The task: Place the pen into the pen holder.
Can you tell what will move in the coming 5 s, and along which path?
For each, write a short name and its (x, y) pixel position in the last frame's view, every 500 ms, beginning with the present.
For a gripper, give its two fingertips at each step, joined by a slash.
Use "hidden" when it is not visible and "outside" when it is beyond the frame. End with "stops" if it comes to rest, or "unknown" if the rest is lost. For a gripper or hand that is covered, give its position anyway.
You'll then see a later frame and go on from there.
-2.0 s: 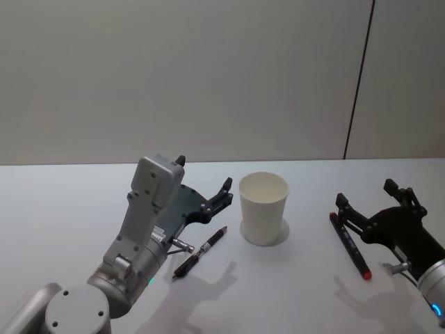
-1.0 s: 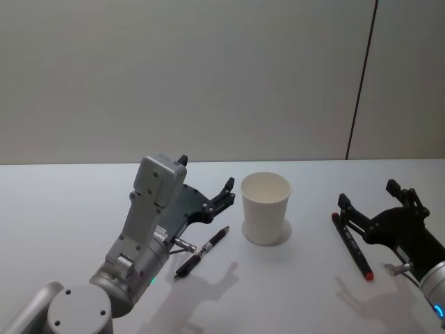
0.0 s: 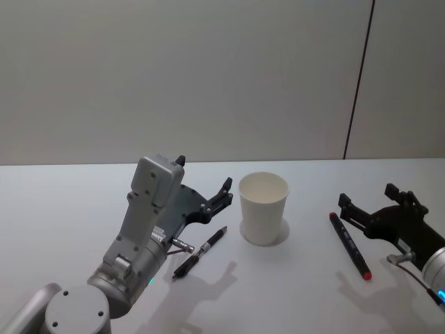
robot's right gripper: (344, 199)/(389, 188) (348, 199)/(392, 190) (342, 208)/(384, 199) (334, 219)/(375, 208) (335, 228)/(376, 217) (347, 226)/(388, 218) (352, 225)/(393, 219) (347, 228)/(386, 223) (339, 230)/(378, 224) (332, 231)/(370, 225) (326, 231)/(364, 225)

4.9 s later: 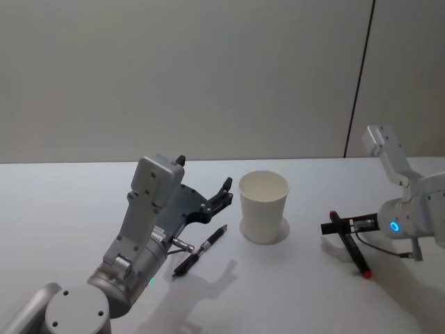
black marker with red ends: (350, 246) (350, 246) (350, 246) (351, 246) (352, 245) (353, 239) (354, 220) (355, 200) (349, 183) (332, 173) (306, 170)
robot's right gripper: (327, 231)/(364, 225) (323, 233)/(360, 226) (322, 235)/(358, 228) (331, 235)/(352, 231) (343, 237)/(350, 235) (345, 232)/(352, 231) (346, 211)/(353, 209) (348, 189)/(355, 188) (344, 173)/(352, 171) (326, 161)/(334, 158) (297, 162)/(305, 157)

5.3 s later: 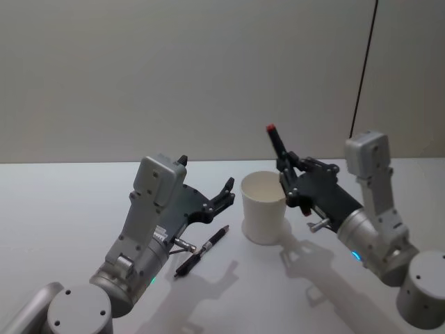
black marker with red ends: (289, 170) (271, 164) (268, 154) (266, 150) (266, 150) (265, 152) (264, 153) (263, 157) (266, 161) (269, 163) (259, 180)
robot's right gripper: (279, 162)/(287, 157) (264, 155)/(271, 150) (260, 147)/(268, 142) (259, 143)/(267, 138) (258, 143)/(266, 138) (257, 143)/(265, 138) (252, 145)/(260, 141) (251, 149)/(259, 145) (256, 153)/(264, 149) (261, 155)/(269, 151) (256, 157)/(274, 147)

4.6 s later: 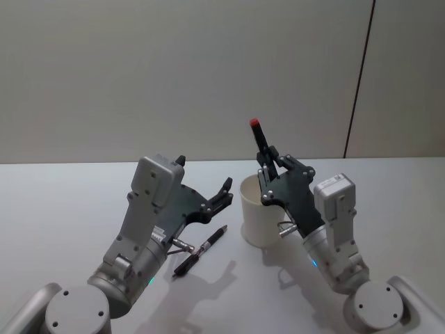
black marker with red ends: (270, 164) (256, 184) (252, 200) stops
robot's right gripper: (262, 155)/(270, 151) (254, 158)/(275, 146) (244, 164)/(284, 142) (247, 165)/(289, 142) (267, 165)/(310, 143) (295, 170)/(339, 149) (326, 177)/(372, 158) (349, 183)/(396, 165) (363, 186)/(410, 169) (367, 185)/(413, 169) (367, 185)/(413, 169)

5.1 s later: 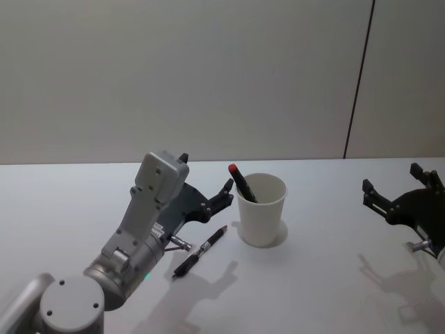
robot's left gripper: (185, 158)/(228, 183) (181, 157)/(221, 186) (175, 165)/(212, 194) (178, 174)/(214, 202) (184, 182)/(218, 210) (180, 191)/(215, 216) (175, 203)/(211, 224) (178, 218)/(213, 241) (183, 226)/(217, 250) (186, 230)/(218, 253) (186, 230)/(218, 254)

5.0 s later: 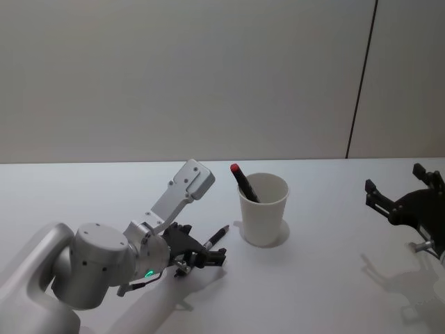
black ballpoint pen: (200, 253) (200, 253) (200, 253) (200, 253) (200, 253) (200, 253) (200, 253) (201, 252) (199, 243) (190, 219) (180, 196)
robot's left gripper: (186, 230)/(218, 254) (182, 232)/(215, 255) (178, 233)/(211, 253) (177, 237)/(211, 257) (180, 241)/(213, 261) (184, 244)/(212, 260) (191, 250)/(203, 257) (194, 254)/(199, 257) (193, 243)/(199, 247) (186, 217)/(191, 220) (172, 195)/(178, 198)

